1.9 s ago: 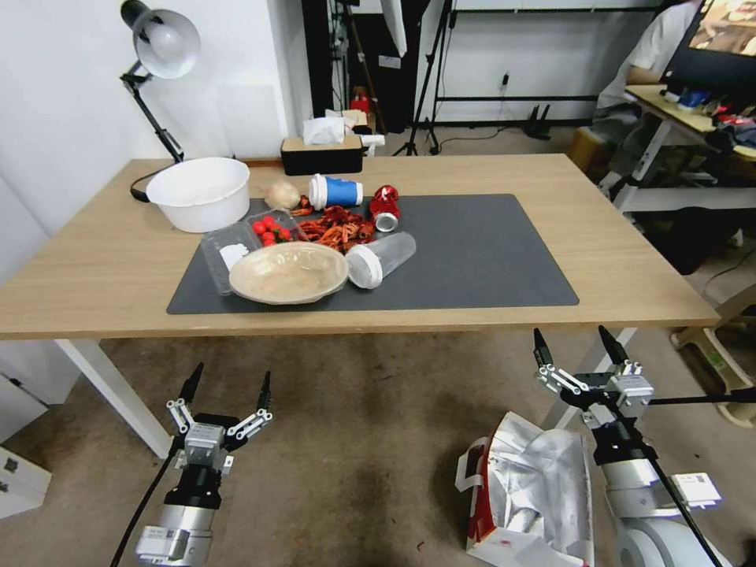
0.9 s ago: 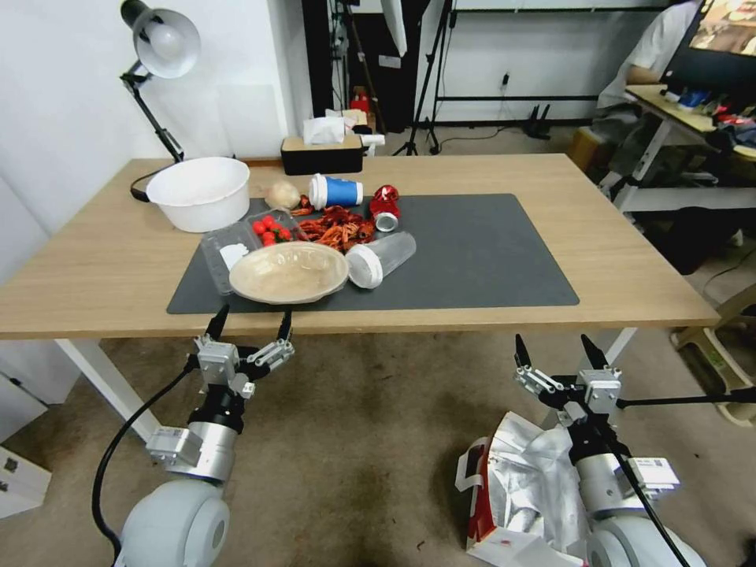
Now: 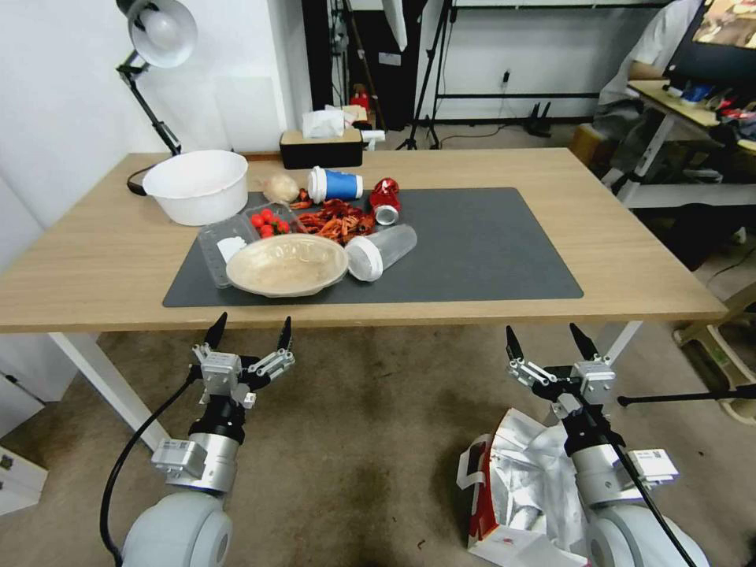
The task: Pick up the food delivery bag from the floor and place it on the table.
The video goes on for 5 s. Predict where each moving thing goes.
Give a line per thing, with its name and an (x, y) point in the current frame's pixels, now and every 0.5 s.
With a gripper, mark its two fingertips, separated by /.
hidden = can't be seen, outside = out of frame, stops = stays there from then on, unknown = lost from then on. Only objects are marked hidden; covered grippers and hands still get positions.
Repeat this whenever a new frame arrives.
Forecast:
red and white delivery bag: (533, 494) (535, 491) (538, 489) (540, 486) (543, 484) (546, 481) (550, 478) (553, 475) (558, 473) (563, 470) (567, 467)
robot's left gripper: (229, 313)/(290, 318) (229, 318)/(290, 322) (228, 319)/(289, 322) (229, 322)/(291, 325) (229, 324)/(291, 327) (231, 324)/(293, 328) (232, 325)/(294, 328) (235, 324)/(296, 328) stops

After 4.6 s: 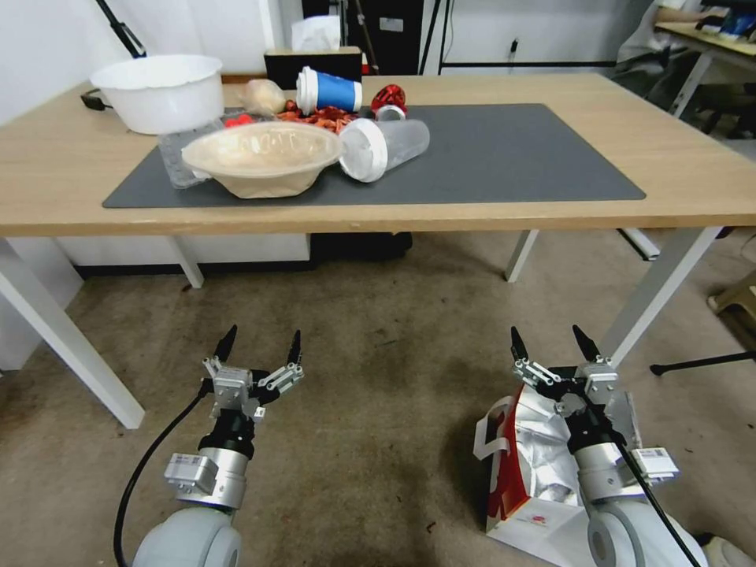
red and white delivery bag: (563, 469) (568, 467) (573, 464) (579, 461) (586, 458) stops
robot's right gripper: (573, 327)/(515, 328) (574, 328)/(515, 329) (575, 326)/(516, 327) (576, 325)/(517, 326) (576, 325)/(517, 326) (579, 324)/(519, 324) (632, 323)/(562, 321) (695, 335)/(617, 333) (744, 344)/(662, 343) (738, 373)/(664, 368) (708, 381)/(643, 373)

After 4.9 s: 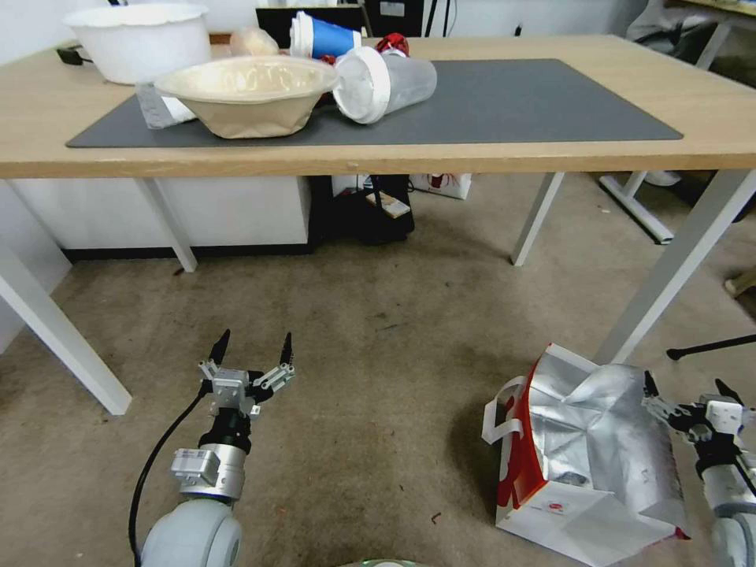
red and white delivery bag: (586, 458) (586, 458) (585, 458) (584, 458) (587, 452) (558, 420) (541, 410) (521, 410) (500, 404) (485, 405) (482, 415)
robot's left gripper: (232, 330)/(290, 333) (233, 330)/(292, 334) (231, 330)/(290, 333) (230, 330)/(289, 333) (229, 330)/(288, 332) (220, 329)/(281, 331) (226, 321)/(286, 326) (219, 319)/(280, 324) stops
robot's right gripper: (717, 380)/(649, 372) (681, 388)/(624, 378) (652, 387)/(628, 383) (642, 388)/(642, 388) (636, 377)/(636, 377) (600, 327)/(600, 327) (566, 279)/(566, 279) (534, 263)/(533, 263) (522, 253)/(522, 253) (529, 254)/(529, 254) (528, 266)/(528, 266)

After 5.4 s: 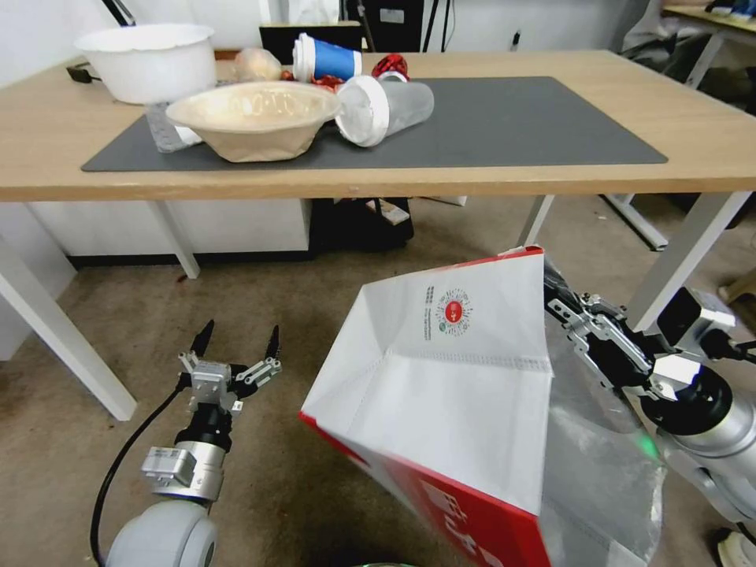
red and white delivery bag: (488, 419) (487, 425) (487, 431) (488, 434) (490, 435) (490, 435) (489, 436) (489, 438) (488, 439) (486, 441) (483, 444)
robot's left gripper: (216, 321)/(278, 326) (211, 322)/(274, 328) (207, 325)/(272, 331) (204, 324)/(270, 330) (204, 325)/(270, 330) (204, 326)/(270, 331) (202, 325)/(269, 330) (201, 324)/(268, 329) (200, 321)/(267, 326) (205, 324)/(271, 328) (206, 324)/(272, 329)
robot's right gripper: (527, 274)/(527, 274) (527, 283)/(527, 284) (533, 287)/(533, 287) (538, 292)/(538, 292) (539, 290)/(539, 291) (539, 291)/(539, 291) (541, 293)/(541, 294) (538, 296)/(538, 296) (536, 297)/(536, 298) (532, 300)/(532, 301) (528, 306)/(528, 306)

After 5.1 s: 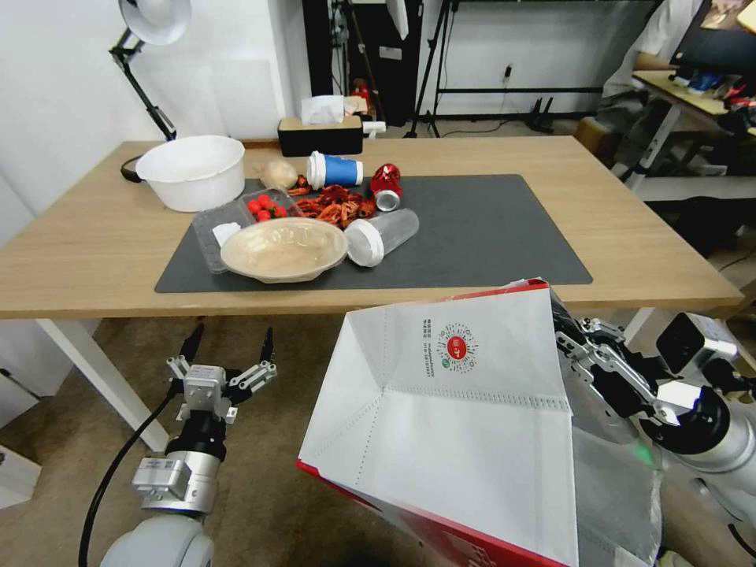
red and white delivery bag: (482, 444) (480, 448) (478, 449) (477, 449) (480, 443) (482, 399) (509, 319) (540, 252) (564, 219) (576, 215) (579, 219)
robot's right gripper: (528, 306)/(528, 306) (525, 310)/(525, 310) (523, 312)/(523, 312) (523, 311)/(523, 312) (527, 303)/(527, 303) (561, 245)/(561, 246) (613, 146)/(613, 146) (661, 85)/(661, 85) (699, 70)/(699, 70) (707, 95)/(707, 95) (701, 103)/(701, 103)

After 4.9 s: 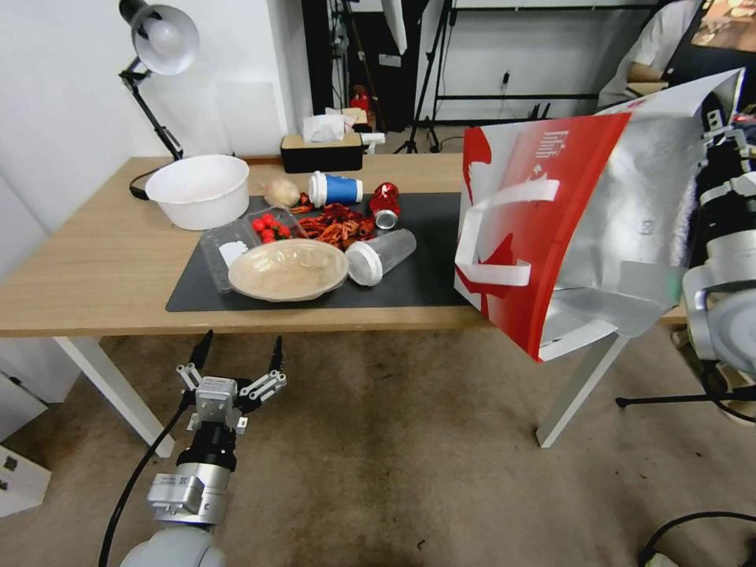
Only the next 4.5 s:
red and white delivery bag: (581, 219) (568, 223) (567, 222) (588, 195) (590, 179) (567, 181) (564, 187) stops
robot's left gripper: (215, 331)/(281, 337) (219, 333)/(284, 339) (223, 334)/(288, 341) (228, 335)/(292, 343) (229, 336)/(294, 344) stops
robot's right gripper: (709, 98)/(709, 98) (686, 109)/(686, 109) (685, 104)/(685, 104) (706, 87)/(706, 87) (690, 87)/(690, 86) (681, 87)/(673, 80) (695, 97)/(665, 75) (695, 116)/(657, 92) (671, 145)/(622, 132) (617, 227)/(557, 225)

